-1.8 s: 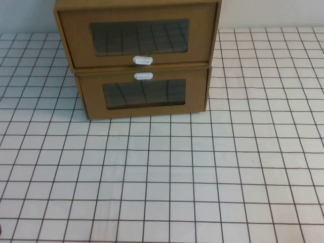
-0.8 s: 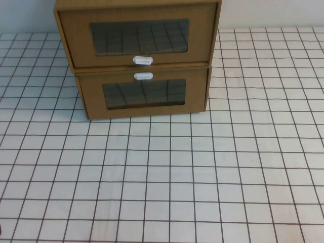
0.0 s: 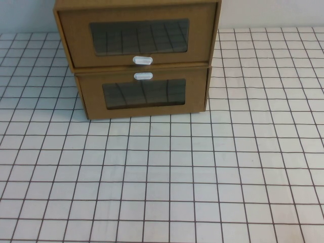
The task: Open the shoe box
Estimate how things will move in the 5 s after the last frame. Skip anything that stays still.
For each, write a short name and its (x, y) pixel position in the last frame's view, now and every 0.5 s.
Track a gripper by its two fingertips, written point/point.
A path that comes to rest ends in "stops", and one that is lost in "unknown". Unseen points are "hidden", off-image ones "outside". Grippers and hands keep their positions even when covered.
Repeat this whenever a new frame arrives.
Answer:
brown cardboard shoe box drawer with window: (139, 35) (139, 35) (139, 35) (139, 35) (139, 35) (139, 35) (139, 35) (140, 37) (141, 41) stops
right gripper: outside outside outside outside outside outside outside outside (158, 131)/(161, 123) (145, 114)/(157, 89) (132, 106)/(139, 66)

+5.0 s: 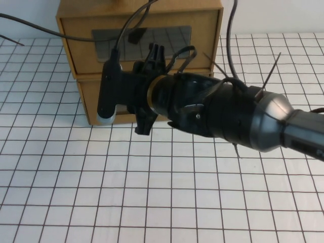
brown cardboard shoe box drawer with window: (141, 42) (141, 42) (141, 42) (141, 42) (141, 42) (140, 42) (140, 41) (139, 41) (143, 51) (145, 60) (145, 63)
right gripper: (132, 106)/(139, 66) (140, 91)/(145, 59) (142, 85)/(146, 58) (143, 80)/(147, 57) (142, 77)/(147, 59) (142, 72)/(145, 60) (141, 69)/(143, 61) (141, 68)/(143, 60) (149, 92)/(151, 84) (151, 127)/(154, 119) (152, 133)/(157, 124)

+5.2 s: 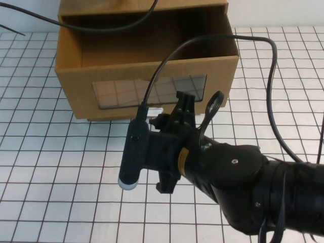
brown cardboard shoe box drawer with window: (145, 63) (145, 63) (145, 62) (145, 62) (145, 61) (145, 62) (146, 66) (147, 71) stops
right gripper: (153, 126)/(160, 116) (152, 120)/(157, 111) (151, 117)/(154, 107) (151, 114)/(153, 106) (150, 112)/(152, 105) (151, 114)/(153, 107) (155, 126)/(157, 118) (160, 145)/(165, 134) (216, 134)/(222, 123) outside outside

